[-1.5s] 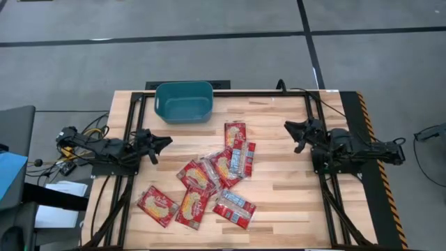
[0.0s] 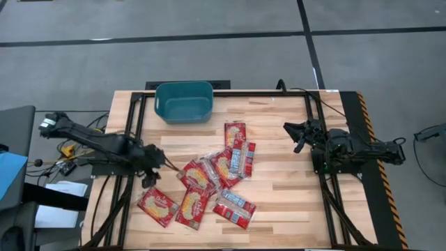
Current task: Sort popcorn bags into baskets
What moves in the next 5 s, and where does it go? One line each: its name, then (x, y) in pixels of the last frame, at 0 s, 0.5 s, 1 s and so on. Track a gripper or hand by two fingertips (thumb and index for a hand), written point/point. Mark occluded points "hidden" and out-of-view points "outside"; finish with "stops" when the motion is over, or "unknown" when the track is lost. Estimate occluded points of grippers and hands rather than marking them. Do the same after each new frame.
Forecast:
red popcorn bag: (157, 206) (157, 207) (158, 206) (162, 199) (167, 190) (179, 175) (183, 154) (185, 132) (187, 110) stops
robot's left gripper: (161, 171)/(161, 181) (159, 190)/(155, 200) (158, 189)/(155, 196) (159, 188)/(159, 188) (163, 177)/(163, 177) (172, 160)/(172, 160) (181, 127)/(181, 127) (176, 90)/(176, 90) (180, 97)/(180, 97) (180, 99)/(181, 103) (182, 93)/(185, 101)

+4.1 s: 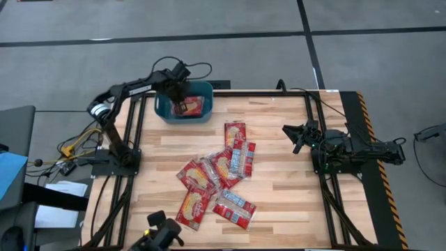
red popcorn bag: (196, 178) (196, 178) (196, 178) (196, 179) (196, 179) (196, 179) (192, 176) (190, 177) (190, 178) (188, 176) (188, 168)
red popcorn bag: (193, 208) (193, 208) (193, 208) (193, 208) (193, 209) (192, 210) (189, 210) (189, 210) (186, 211) stops
robot's left gripper: (181, 99)/(181, 99) (179, 98)/(180, 104) (187, 99)/(190, 106) (193, 144)/(190, 153) (196, 159)/(190, 168) (195, 163)/(189, 172) (193, 156)/(189, 164) (194, 155)/(188, 165) (188, 161)/(184, 167) (186, 162)/(186, 162) (189, 152)/(189, 152)

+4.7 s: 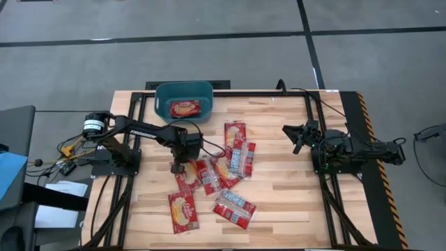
red popcorn bag: (187, 175) (189, 164) (190, 152) (192, 141) (189, 126) (187, 114) (185, 104) (186, 94) (193, 103) (193, 109) (193, 108)
robot's left gripper: (185, 158)/(185, 158) (191, 147)/(191, 147) (193, 136)/(193, 136) (191, 125)/(191, 125) (187, 115)/(187, 115) (184, 102)/(184, 102) (181, 89)/(181, 89) (187, 83)/(187, 83) (193, 88)/(193, 88) (188, 93)/(188, 94) (177, 101)/(184, 108)

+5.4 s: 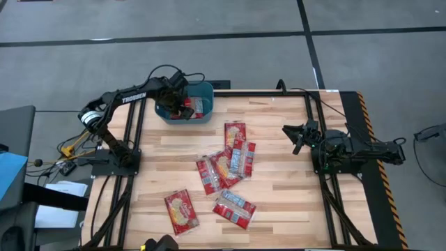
robot's left gripper: (180, 113)/(188, 117) (183, 111)/(192, 114) (181, 111)/(190, 114) (184, 115)/(192, 116) (190, 113)/(191, 113) (193, 112)/(193, 112) (186, 114)/(186, 117) (184, 113)/(187, 125) (208, 135)/(212, 146) (215, 151)/(219, 160) (219, 150)/(223, 159)

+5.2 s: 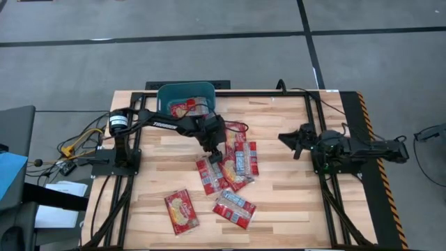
red popcorn bag: (233, 172) (233, 172) (232, 171) (229, 169) (226, 165) (225, 161) (219, 155) (204, 147) (186, 144) stops
red popcorn bag with blue label: (246, 159) (246, 159) (246, 159) (246, 158) (247, 155) (247, 154) (251, 150) stops
robot's left gripper: (220, 152)/(224, 161) (222, 153)/(225, 161) (222, 153)/(225, 161) (221, 154)/(224, 163) (221, 153)/(223, 162) (217, 153)/(218, 155) (213, 145)/(213, 145) (203, 122)/(203, 122) (192, 102)/(192, 102) (175, 141)/(179, 148) (175, 147)/(184, 152)
robot's right gripper: (278, 137)/(278, 134) (263, 155)/(264, 152) (252, 183)/(254, 179) (241, 187)/(243, 183) (237, 177)/(239, 172) (237, 176)/(238, 171) (240, 176)/(241, 172) (240, 173)/(241, 169) (238, 173)/(239, 169) (231, 169)/(232, 165) (217, 153)/(218, 148)

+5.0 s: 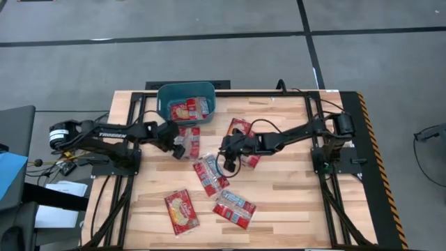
red popcorn bag: (187, 142) (188, 142) (188, 142) (191, 149) (193, 149) (194, 115) (189, 103) (186, 100) (187, 102) stops
red popcorn bag with blue label: (211, 175) (212, 175) (212, 175) (215, 180) (216, 183) stops
hand on the left: outside outside outside outside outside outside outside (136, 237)/(130, 230) (141, 230)/(131, 222) (141, 230)/(133, 222) (140, 233)/(136, 225)
robot's left gripper: (175, 147)/(184, 152) (181, 146)/(189, 150) (184, 146)/(191, 149) (188, 153)/(188, 153) (189, 153)/(189, 153) (184, 117)/(184, 117) (181, 94)/(181, 94) (181, 102)/(181, 102) (181, 99)/(181, 99) (183, 98)/(182, 100) (181, 87)/(179, 94)
robot's right gripper: (217, 153)/(218, 148) (204, 149)/(206, 145) (195, 152)/(196, 148) (200, 152)/(201, 148) (218, 143)/(218, 138) (227, 132)/(228, 127) (232, 132)/(233, 127) (232, 135)/(232, 130) stops

